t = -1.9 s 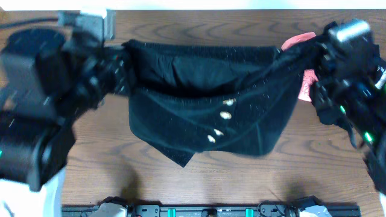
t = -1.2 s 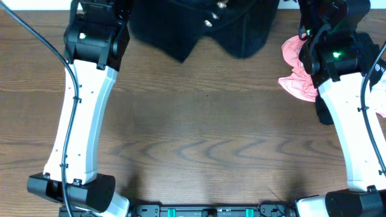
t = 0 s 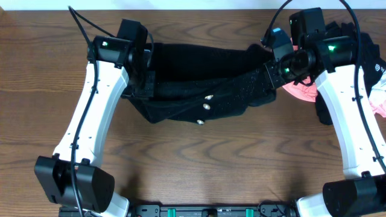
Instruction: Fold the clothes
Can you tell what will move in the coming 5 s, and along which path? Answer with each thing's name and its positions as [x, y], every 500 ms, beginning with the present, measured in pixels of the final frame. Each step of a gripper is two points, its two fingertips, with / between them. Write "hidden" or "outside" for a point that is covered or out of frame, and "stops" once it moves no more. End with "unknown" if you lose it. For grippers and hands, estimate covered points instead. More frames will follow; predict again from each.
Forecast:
black skirt: [201, 81] [201, 87] [201, 93] [200, 95] [200, 95] [200, 96] [200, 97] [201, 100] [203, 103] [206, 106] [206, 106]
robot's left gripper: [139, 92]/[146, 93] [138, 95]/[145, 96] [136, 96]/[143, 97] [153, 85]/[160, 86] [156, 86]/[163, 87] [155, 86]/[162, 87] [139, 80]/[146, 80] [138, 80]/[145, 80] [137, 77]/[143, 77] [169, 87]/[177, 89] [176, 92]/[189, 96]
robot's right gripper: [268, 76]/[270, 76] [266, 89]/[274, 86] [260, 90]/[268, 87] [230, 94]/[243, 88] [219, 97]/[230, 94] [228, 98]/[228, 98] [240, 109]/[240, 109] [245, 146]/[245, 146] [243, 136]/[268, 129] [267, 90]/[295, 89] [283, 78]/[310, 79]

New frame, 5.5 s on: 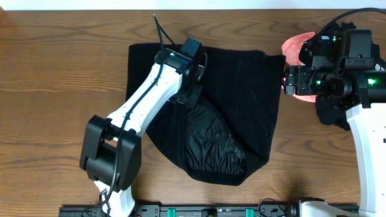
black skirt: [206, 106] [206, 108] [206, 110] [204, 113] [203, 115] [203, 115] [203, 115] [203, 115] [199, 113] [196, 112] [196, 111]
robot's left gripper: [181, 98]/[194, 103] [176, 116]/[177, 116] [172, 132]/[174, 133] [169, 139]/[177, 142] [183, 102]/[191, 105] [160, 63]/[168, 64] [156, 60]/[158, 61] [158, 68]/[159, 68] [142, 83]/[143, 83] [134, 94]/[135, 94] [134, 110]/[135, 110]
robot's right gripper: [282, 78]/[310, 78] [282, 78]/[311, 77] [281, 78]/[309, 77] [279, 79]/[308, 79] [275, 88]/[295, 89] [245, 111]/[251, 110] [235, 149]/[235, 149] [228, 154]/[228, 154] [229, 146]/[229, 146] [234, 123]/[234, 123] [255, 78]/[255, 78]

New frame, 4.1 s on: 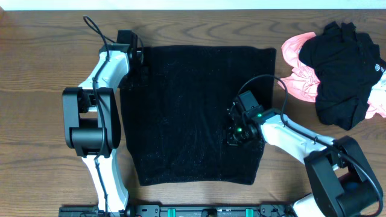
black skirt: [197, 112] [196, 111] [196, 111] [197, 113] [199, 115] [200, 116] [200, 116] [200, 109] [203, 94] [207, 84] [208, 78]
robot's left gripper: [139, 86]/[140, 86] [132, 99]/[133, 99] [136, 113]/[136, 112] [140, 123]/[141, 123] [127, 85]/[130, 84] [121, 63]/[127, 63] [121, 60]/[127, 60] [121, 60]/[127, 60] [121, 60]/[127, 60] [121, 67]/[127, 67] [122, 70]/[128, 69]
robot's right gripper: [227, 142]/[227, 142] [246, 107]/[246, 107] [255, 78]/[255, 78] [256, 80]/[256, 80] [250, 77]/[265, 78] [249, 120]/[270, 119] [259, 141]/[259, 141] [259, 120]/[259, 120] [266, 80]/[266, 80] [264, 59]/[264, 59] [262, 48]/[262, 48]

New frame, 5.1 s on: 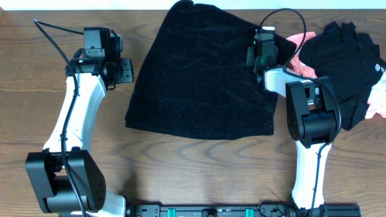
robot's left gripper: [122, 70]/[128, 70] [120, 85]/[128, 85] [119, 104]/[128, 103] [118, 114]/[131, 113] [131, 113]/[143, 113] [119, 114]/[131, 114] [126, 118]/[138, 117] [129, 122]/[141, 121] [124, 118]/[137, 118] [127, 119]/[139, 119] [130, 121]/[142, 121]
robot's right gripper: [262, 47]/[262, 47] [251, 54]/[277, 53] [245, 80]/[274, 79] [246, 112]/[277, 112] [249, 129]/[278, 131] [248, 133]/[275, 135] [252, 134]/[280, 135] [251, 128]/[278, 128] [250, 136]/[277, 136] [250, 128]/[273, 126] [250, 126]/[273, 123]

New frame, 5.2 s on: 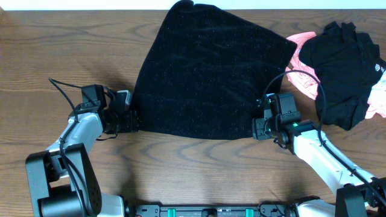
black skirt: [209, 78] [209, 79] [207, 80] [206, 95] [206, 94] [210, 94] [220, 94] [224, 95] [224, 95] [224, 95] [220, 96]
robot's left gripper: [131, 120]/[143, 120] [136, 121]/[137, 121] [123, 112]/[124, 112] [117, 119]/[118, 119] [117, 102]/[117, 102] [139, 73]/[140, 73] [139, 54]/[142, 54] [137, 61]/[140, 61] [136, 65]/[140, 65] [125, 79]/[129, 78] [118, 86]/[122, 85]
robot's right gripper: [253, 126]/[269, 124] [259, 127]/[259, 127] [271, 119]/[271, 119] [273, 138]/[273, 138] [278, 121]/[278, 121] [278, 106]/[278, 106] [293, 95]/[293, 95] [296, 91]/[297, 91] [286, 71]/[300, 73] [247, 87]/[247, 87] [240, 86]/[240, 86]

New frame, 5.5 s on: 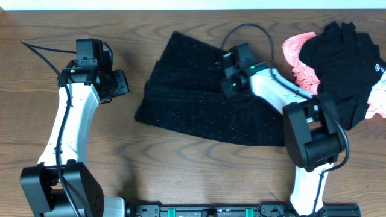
black skirt: [215, 97] [204, 109] [206, 109] [206, 89] [205, 77] stops
robot's left gripper: [118, 86]/[122, 85] [114, 88]/[118, 87] [113, 88]/[117, 87] [113, 88]/[117, 87] [114, 89]/[118, 88] [120, 98]/[128, 95] [136, 88]/[144, 86] [145, 85]/[152, 84] [140, 93]/[147, 92] [136, 94]/[144, 93] [136, 94]/[145, 93]
robot's right gripper: [225, 88]/[225, 88] [217, 103]/[217, 103] [221, 94]/[221, 94] [214, 66]/[214, 66] [217, 60]/[224, 54] [252, 55]/[281, 47] [261, 58]/[286, 50] [256, 67]/[277, 61] [263, 66]/[283, 61] stops

